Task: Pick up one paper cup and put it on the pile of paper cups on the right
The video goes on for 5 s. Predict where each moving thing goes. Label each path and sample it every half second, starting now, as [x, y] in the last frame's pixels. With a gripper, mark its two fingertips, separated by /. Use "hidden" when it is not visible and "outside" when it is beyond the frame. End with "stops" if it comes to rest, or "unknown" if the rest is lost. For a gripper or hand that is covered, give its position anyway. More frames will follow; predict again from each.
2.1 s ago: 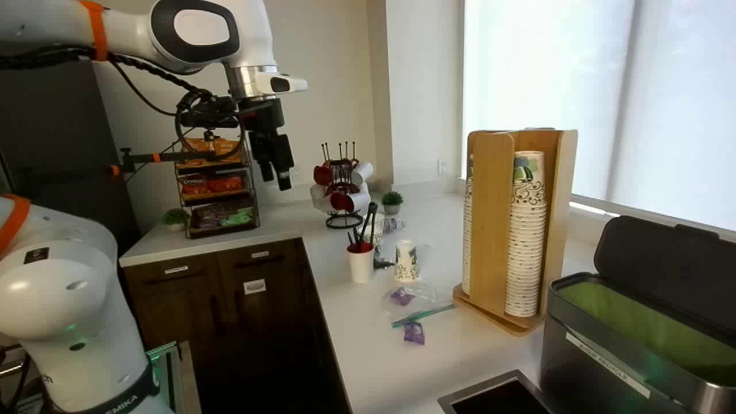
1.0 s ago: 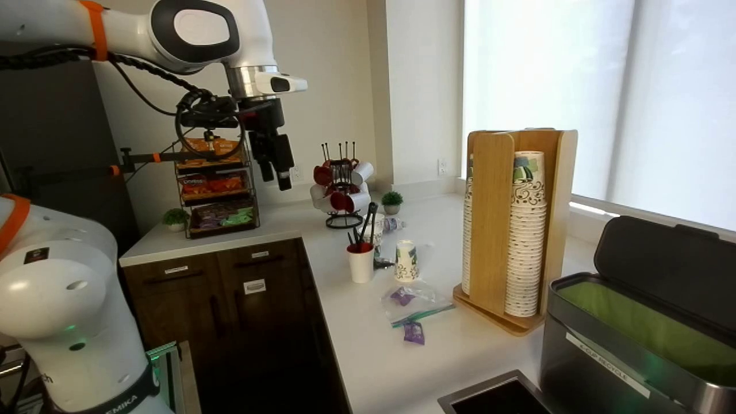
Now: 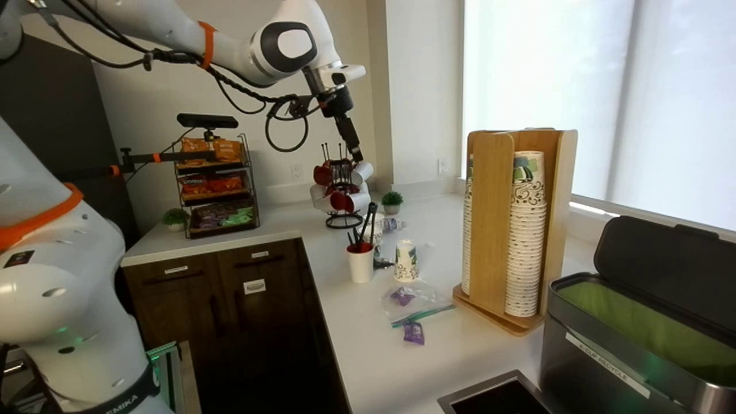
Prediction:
gripper: [360, 161]/[354, 154] [364, 161]/[359, 153] [373, 190]/[372, 184] [378, 197]/[377, 192] [381, 205]/[385, 197] [401, 213]/[409, 204] [404, 216]/[412, 208] [408, 229]/[415, 219] [406, 236]/[413, 226] [404, 247]/[411, 237] [405, 252]/[412, 243]

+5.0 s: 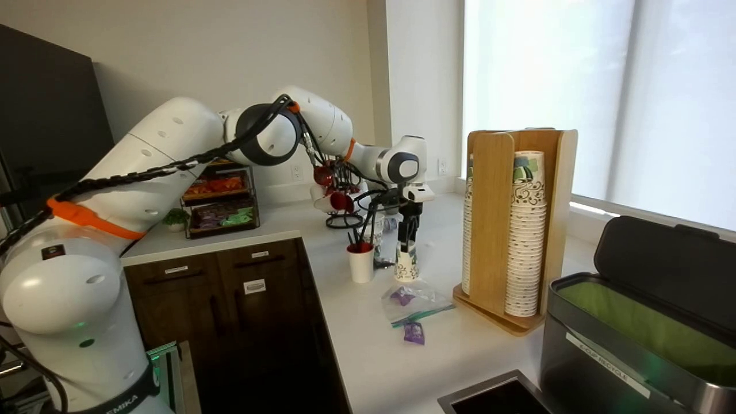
patterned paper cup: [406, 261] [408, 244] [412, 208] [407, 174] [415, 145] [439, 89] [443, 83] [451, 82] [463, 88] [472, 95] [481, 103]
gripper: [405, 252]/[412, 243] [408, 249]/[413, 242] [413, 204]/[417, 196] [403, 159]/[410, 149] [415, 139]/[421, 128] [437, 68]/[446, 54] [436, 74]/[445, 60] [445, 68]/[452, 56] [458, 69]/[463, 60] [465, 84]/[471, 74] [474, 90]/[483, 79]

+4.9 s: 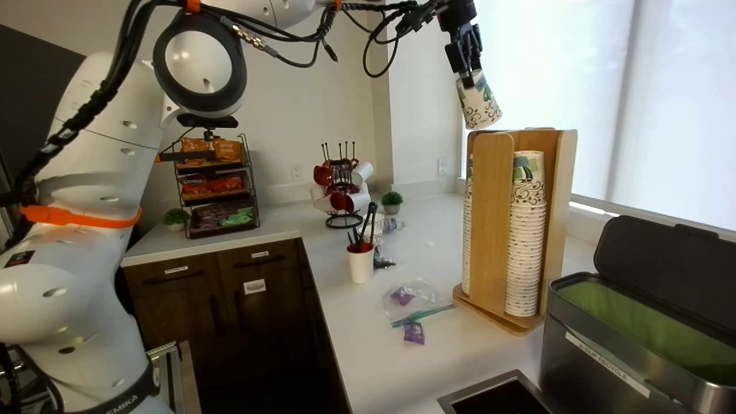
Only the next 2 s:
patterned paper cup: [478, 101] [484, 109] [479, 115] [479, 119] [482, 158]
gripper: [472, 87]/[480, 77] [478, 95]/[488, 85] [470, 100]/[481, 91] [471, 104]/[482, 96] [465, 101]/[483, 89]

